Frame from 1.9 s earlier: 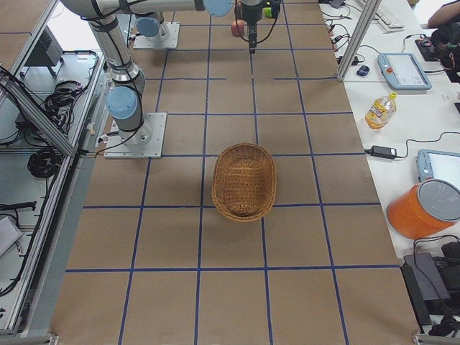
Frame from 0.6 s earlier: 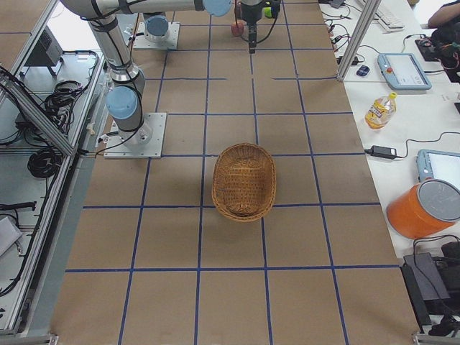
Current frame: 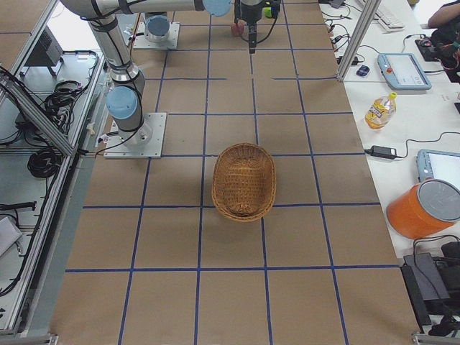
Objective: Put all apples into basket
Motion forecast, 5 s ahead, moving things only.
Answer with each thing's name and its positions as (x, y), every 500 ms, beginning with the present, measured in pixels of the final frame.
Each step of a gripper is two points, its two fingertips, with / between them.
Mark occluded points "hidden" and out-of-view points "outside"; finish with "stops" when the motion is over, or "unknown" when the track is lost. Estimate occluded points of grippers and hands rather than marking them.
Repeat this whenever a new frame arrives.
red-yellow apple: (238, 29) (238, 29) (239, 33) (243, 46) (246, 60) (250, 67) (253, 71) (254, 73) stops
robot's left gripper: (235, 15)/(236, 23) (238, 23)/(238, 30) (239, 27)/(239, 32) (246, 34)/(248, 41) (246, 56)/(249, 63) (250, 65)/(254, 72) (256, 56)/(261, 64) (258, 16)/(261, 24) outside/(252, 1) outside/(246, 5) (243, 5)/(244, 12)
robot's right gripper: (252, 38)/(252, 53) (252, 38)/(252, 53) (252, 38)/(252, 53) (252, 38)/(252, 53) (252, 38)/(252, 53) (252, 38)/(253, 53) (253, 42)/(254, 57) (259, 45)/(259, 59) (259, 52)/(258, 64) (256, 62)/(256, 72) (254, 67)/(254, 77)

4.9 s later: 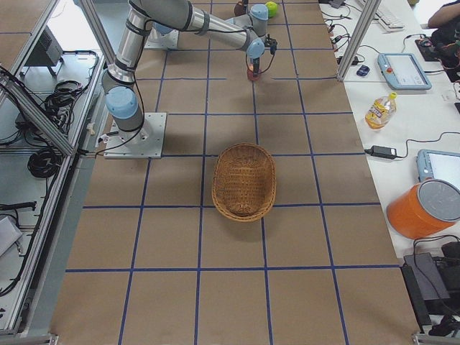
red-yellow apple: (254, 73) (260, 79) (267, 85) (271, 96) (260, 142) (250, 188) (247, 198) (245, 201) (244, 205) stops
dark red apple: (241, 9) (241, 8) (242, 6) (243, 8) (249, 32) (255, 56) (257, 64) (258, 68) (259, 73) stops
robot's left gripper: (243, 3)/(244, 10) (240, 7)/(241, 14) (238, 9)/(239, 15) (243, 3)/(245, 9) (254, 20)/(257, 27) (254, 53)/(258, 61) (255, 66)/(258, 74) (262, 54)/(265, 62) (269, 11)/(269, 19) outside outside/(267, 4)
robot's right gripper: (255, 66)/(255, 76) (256, 66)/(256, 75) (268, 67)/(268, 76) (274, 94)/(275, 105) (266, 145)/(270, 160) (249, 183)/(255, 200) (247, 189)/(254, 210) (255, 158)/(262, 178) (265, 100)/(268, 116) (267, 67)/(266, 81) (265, 59)/(264, 71)

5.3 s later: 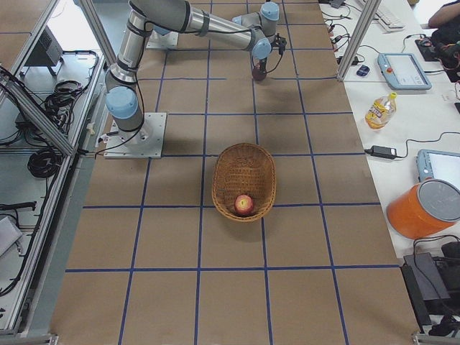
dark red apple: (259, 73) (261, 70) (263, 68) (268, 93) (272, 118) (261, 144) (250, 170) (247, 178) stops
green apple: hidden hidden hidden hidden (276, 16) (271, 36) (265, 56) hidden hidden hidden (259, 71)
robot's left gripper: (267, 0)/(267, 7) (268, 5)/(268, 11) (268, 8)/(268, 14) (271, 4)/(270, 11) (273, 15)/(274, 22) (266, 39)/(269, 47) (262, 57)/(266, 65) (257, 67)/(260, 76) (263, 55)/(266, 64) (261, 14)/(263, 21) outside
robot's right gripper: (262, 61)/(261, 73) (259, 66)/(258, 78) (264, 62)/(263, 73) (271, 70)/(271, 82) (271, 109)/(276, 123) (258, 154)/(265, 169) (246, 170)/(253, 185) (242, 172)/(251, 187) (248, 151)/(256, 169) (257, 106)/(260, 122) (262, 71)/(261, 85)

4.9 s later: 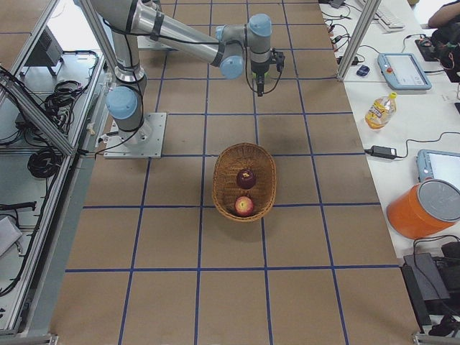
green apple: (259, 71) (259, 71) (259, 71) (261, 70) (262, 67) (262, 89) (261, 121) (252, 136) (243, 152) (239, 157) (239, 158)
robot's right gripper: (260, 80)/(260, 94) (265, 58)/(263, 70) (262, 61)/(260, 72) (260, 66)/(259, 77) (262, 65)/(261, 75) (269, 73)/(270, 83) (262, 113)/(265, 126) (246, 146)/(250, 161) (239, 150)/(244, 165) (243, 147)/(249, 163) (253, 106)/(257, 124)

